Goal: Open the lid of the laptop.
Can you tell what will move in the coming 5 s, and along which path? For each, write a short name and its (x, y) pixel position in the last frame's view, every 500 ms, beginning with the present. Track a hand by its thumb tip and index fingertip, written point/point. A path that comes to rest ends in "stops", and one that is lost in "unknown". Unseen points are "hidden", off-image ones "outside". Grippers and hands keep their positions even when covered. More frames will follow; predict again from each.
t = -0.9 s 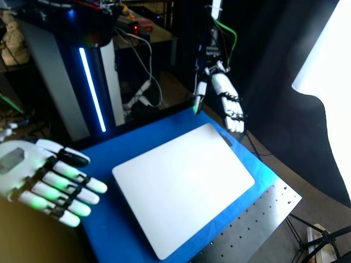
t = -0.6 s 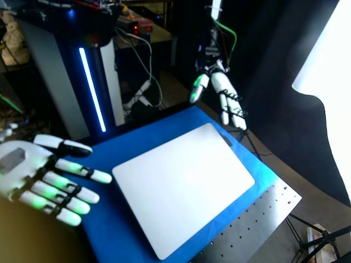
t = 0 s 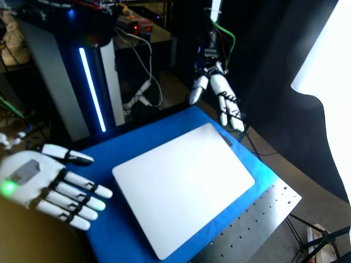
left robot hand: (92, 161)/(111, 195) (95, 158)/(116, 192) (105, 153)/(124, 181) (111, 150)/(130, 171) (115, 148)/(134, 164) (117, 148)/(136, 164) (117, 148)/(137, 164) (117, 148)/(137, 164) (117, 148)/(139, 165) (117, 148)/(143, 166) (117, 148)/(144, 166)
right robot hand: (191, 104)/(224, 125) (189, 105)/(222, 126) (190, 105)/(223, 126) (190, 106)/(223, 127) (189, 108)/(222, 128) (188, 113)/(223, 130) (191, 128)/(223, 145) (197, 132)/(229, 152) (193, 131)/(231, 150) (202, 131)/(247, 155) (228, 145)/(293, 171)

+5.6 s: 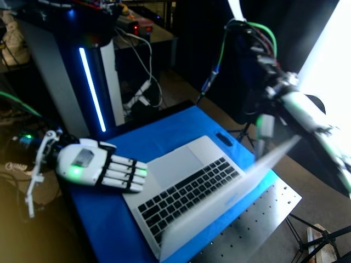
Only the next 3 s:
silver laptop: (194, 194) (201, 202) (195, 196) stops
left robot hand: (116, 148)/(146, 166) (114, 148)/(146, 165) (112, 146)/(145, 163) (111, 140)/(144, 157) (115, 132)/(145, 153) (98, 122)/(106, 133) (86, 113)/(75, 116)
right robot hand: (259, 161)/(349, 189) (276, 180)/(350, 184) (281, 162)/(350, 162) (270, 133)/(350, 123) (216, 116)/(273, 119) (226, 100)/(268, 111) (233, 88)/(265, 105)

